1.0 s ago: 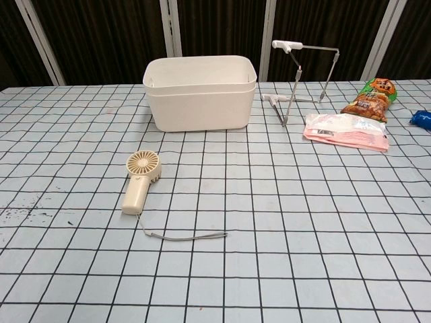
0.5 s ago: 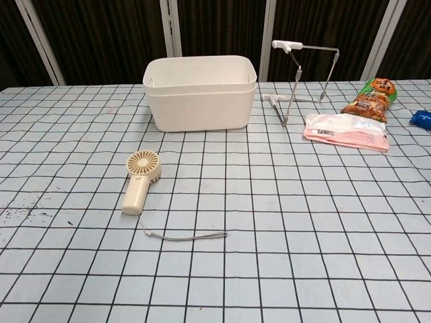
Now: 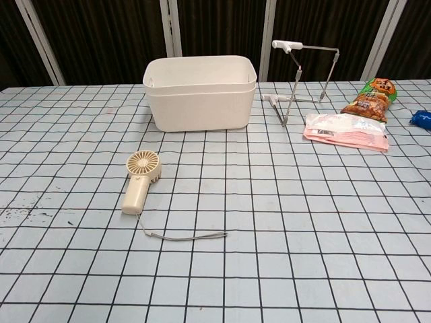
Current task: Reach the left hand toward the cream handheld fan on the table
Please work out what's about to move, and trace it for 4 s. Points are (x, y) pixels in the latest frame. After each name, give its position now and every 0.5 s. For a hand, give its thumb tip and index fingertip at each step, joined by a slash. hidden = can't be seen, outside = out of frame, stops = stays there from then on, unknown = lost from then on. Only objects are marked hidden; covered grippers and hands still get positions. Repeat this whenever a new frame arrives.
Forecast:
left robot hand: outside (0, 145)/(7, 102) (76, 195)/(115, 153) (107, 204)/(139, 166) (110, 211)/(143, 174) (114, 213)/(145, 176) (110, 214)/(142, 177) (106, 214)/(137, 177) (105, 214)/(137, 177)

